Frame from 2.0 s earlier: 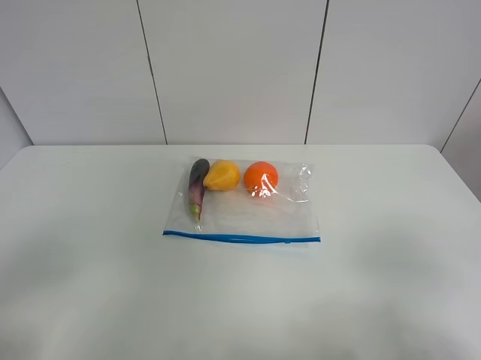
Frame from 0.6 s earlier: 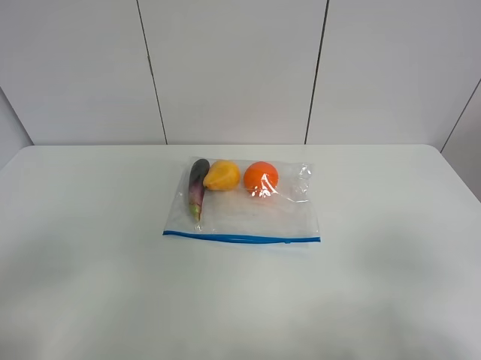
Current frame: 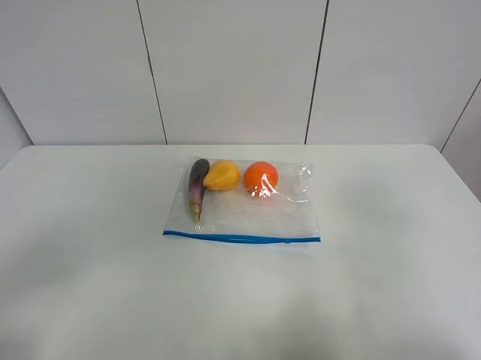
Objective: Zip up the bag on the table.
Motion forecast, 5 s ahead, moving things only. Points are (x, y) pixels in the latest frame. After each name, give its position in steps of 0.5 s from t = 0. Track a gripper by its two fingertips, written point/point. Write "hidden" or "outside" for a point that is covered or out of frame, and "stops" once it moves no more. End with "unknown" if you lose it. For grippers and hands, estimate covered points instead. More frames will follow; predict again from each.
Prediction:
right gripper: outside (427, 137)/(470, 152) (364, 166)/(394, 182) (338, 199)/(363, 217) (316, 211)/(338, 227) (294, 222)/(313, 237) (298, 224)/(316, 237) (293, 228)/(311, 240) (292, 228)/(309, 239) (288, 224)/(301, 234) (280, 225)/(288, 232)

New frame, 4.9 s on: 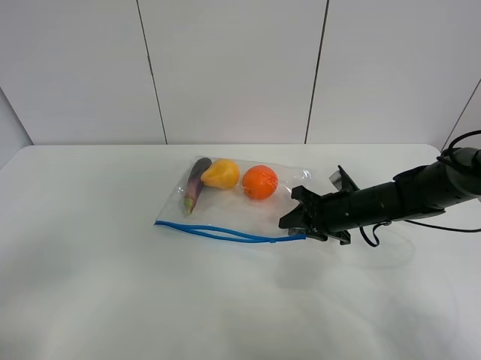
clear zip bag with blue zipper, holding produce: (238, 200) (237, 200) (233, 195) (232, 191) (233, 186) stops
left gripper: outside outside outside outside outside outside outside (59, 136)/(54, 124) (109, 166)/(109, 149) (170, 204)/(177, 180) (232, 242)/(246, 211)
right gripper: (279, 225)/(289, 232) (283, 228)/(286, 230) (276, 219)/(278, 222) (273, 209)/(276, 211) (274, 196)/(276, 198) (274, 192)/(277, 194) stops

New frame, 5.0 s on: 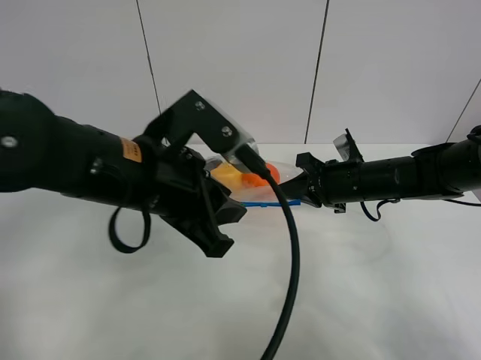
left gripper: (232, 242)/(246, 211) (273, 236)/(277, 210) (271, 240)/(281, 213) (264, 240)/(279, 216) (252, 229)/(265, 210) (255, 224)/(266, 206) (262, 217)/(270, 204) (262, 212)/(268, 202) (263, 208)/(268, 200) (265, 204)/(268, 199) (268, 199)/(270, 196)

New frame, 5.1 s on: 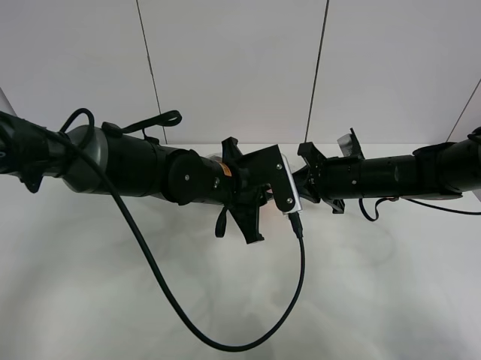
clear zip bag with blue zipper, holding produce: (235, 181) (239, 179) (243, 178) (247, 176) (252, 176) (254, 175) stops
left gripper: (268, 198)/(270, 196) (259, 192)/(260, 190) (249, 186)/(251, 184) (239, 180)/(241, 178) (215, 170)/(216, 167) (204, 166)/(206, 164) (192, 163)/(193, 161) (190, 162)/(191, 160) (188, 161)/(189, 159) (186, 166)/(189, 160) (188, 167)/(188, 153)
right gripper: (277, 186)/(280, 188) (283, 185)/(285, 187) (288, 183)/(290, 185) (293, 182)/(295, 184) (299, 184)/(301, 186) (301, 185)/(303, 187) (301, 185)/(304, 187) (301, 186)/(304, 188) (301, 186)/(304, 188) (303, 190)/(305, 192) (306, 195)/(308, 197)

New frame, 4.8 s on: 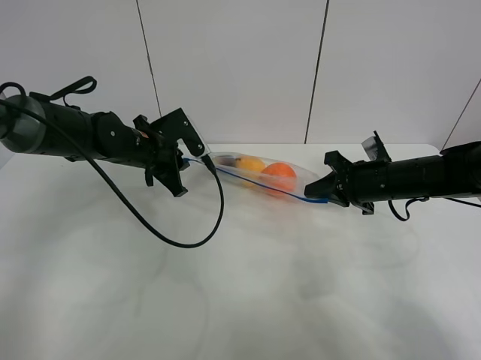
clear zip bag with blue zipper, holding produce: (256, 176) (256, 179) (256, 180) (256, 182) stops
left gripper: (185, 172)/(188, 161) (190, 163)/(185, 146) (140, 163)/(138, 146) (91, 163)/(92, 147) (86, 164)/(84, 150) (78, 147)/(77, 138) (61, 129)/(61, 123) (37, 93)/(35, 83) outside outside outside

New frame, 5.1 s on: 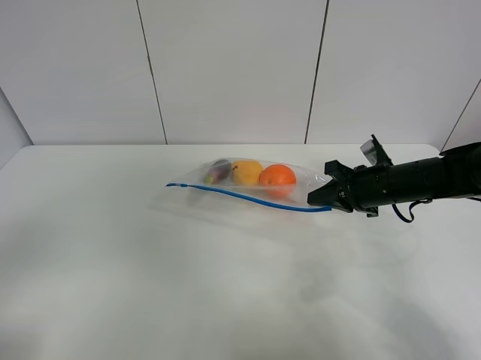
clear zip bag with blue zipper, holding produce: (254, 185) (254, 188) (255, 188) (255, 189) (256, 190) (260, 194) (265, 198) (269, 201) (269, 204) stops
right gripper: (307, 200)/(310, 202) (307, 202)/(310, 205) (307, 201)/(312, 206) (306, 200)/(314, 206) (305, 200)/(317, 208) (305, 201)/(323, 211) (310, 199)/(332, 209) (327, 193)/(349, 202) (357, 183)/(372, 199) (365, 177)/(377, 196) (362, 181)/(372, 200)

